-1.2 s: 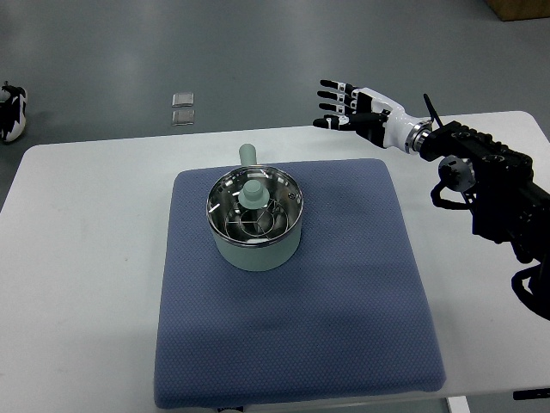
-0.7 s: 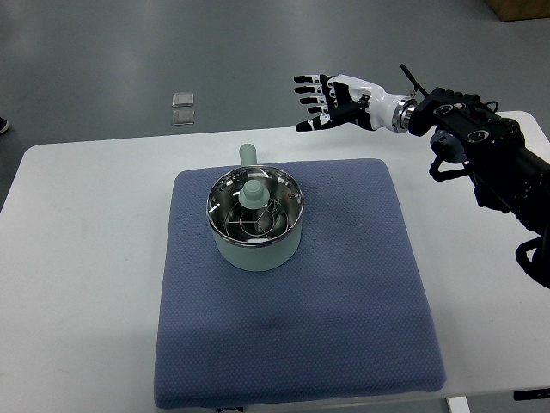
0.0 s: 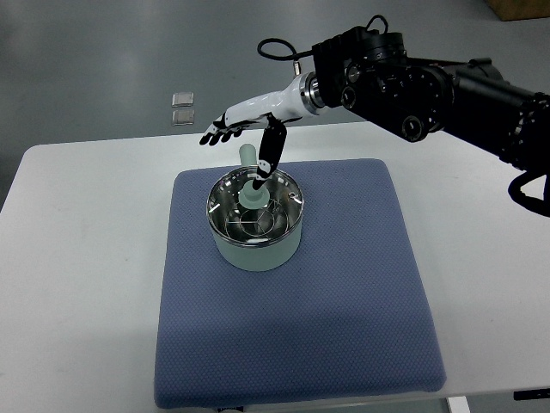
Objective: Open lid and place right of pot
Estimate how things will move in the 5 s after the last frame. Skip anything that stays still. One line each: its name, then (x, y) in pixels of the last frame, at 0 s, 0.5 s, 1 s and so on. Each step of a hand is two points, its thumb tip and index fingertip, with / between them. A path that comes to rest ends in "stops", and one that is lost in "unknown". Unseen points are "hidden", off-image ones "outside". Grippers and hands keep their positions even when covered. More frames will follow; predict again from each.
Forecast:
glass lid with green knob: (254, 205) (254, 205) (254, 205) (254, 205) (254, 205) (254, 205) (254, 203) (267, 187) (319, 176) (370, 201) (363, 231)
white and black robot hand: (256, 186)/(202, 142) (261, 192)/(192, 164) (275, 193)/(214, 174) (274, 196)/(225, 184) (265, 194)/(233, 189) (263, 197)/(239, 194) (260, 190)/(239, 190) (277, 174)/(255, 174) (330, 162)/(307, 162) (383, 191)/(356, 180) (371, 205)/(327, 163)

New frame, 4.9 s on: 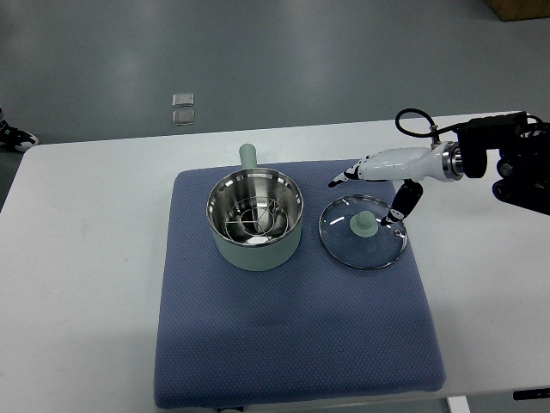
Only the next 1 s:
white and black robot hand: (383, 223)/(330, 185) (324, 134)/(315, 75) (321, 114)/(327, 99)

